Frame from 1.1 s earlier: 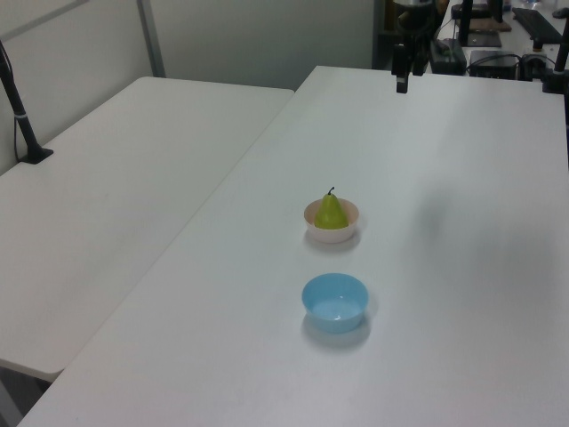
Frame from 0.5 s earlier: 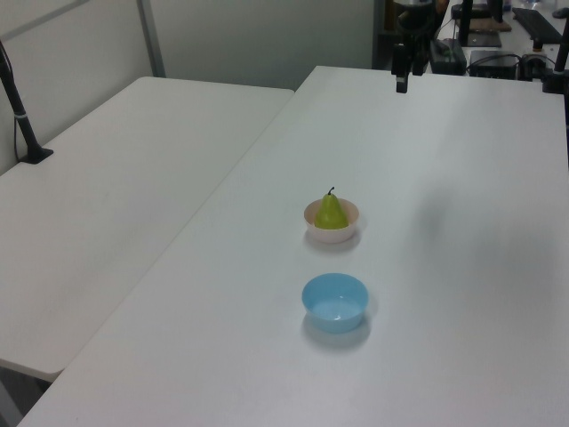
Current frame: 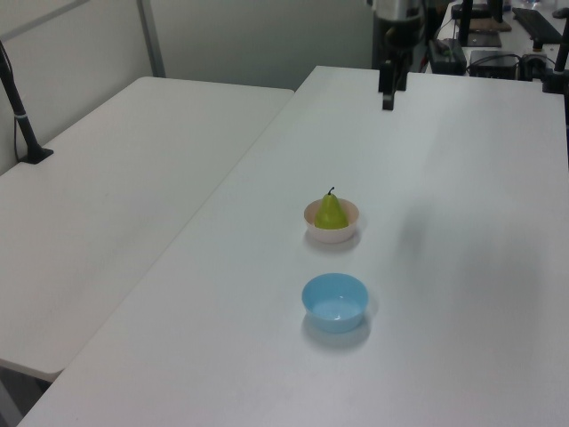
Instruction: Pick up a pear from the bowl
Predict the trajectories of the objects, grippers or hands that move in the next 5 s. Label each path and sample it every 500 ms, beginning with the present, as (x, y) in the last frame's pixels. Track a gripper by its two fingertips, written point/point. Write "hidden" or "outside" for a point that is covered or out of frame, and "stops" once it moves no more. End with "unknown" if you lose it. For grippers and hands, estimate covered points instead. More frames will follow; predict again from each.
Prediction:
green pear: (331, 215) (331, 215) (332, 216) (331, 217) (328, 214) (345, 180) (374, 133) (407, 136) (412, 167) (410, 170) (414, 174)
gripper: (399, 93)/(387, 111) (357, 157)/(349, 179) (341, 202)/(332, 227) (335, 208)/(327, 232) (334, 209)/(326, 230) (325, 178)/(315, 198) (375, 124)/(368, 141) (411, 129)/(408, 144) (414, 161)/(414, 177) (411, 164)/(411, 180) (410, 150)/(409, 170)

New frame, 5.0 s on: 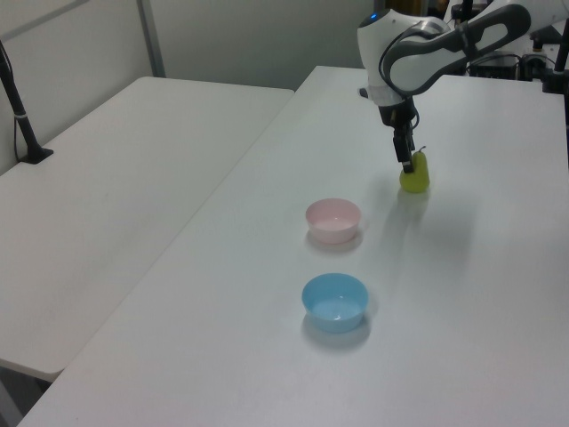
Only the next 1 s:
gripper: (410, 151)/(409, 171) (404, 104)/(399, 124) (417, 71)/(408, 89)

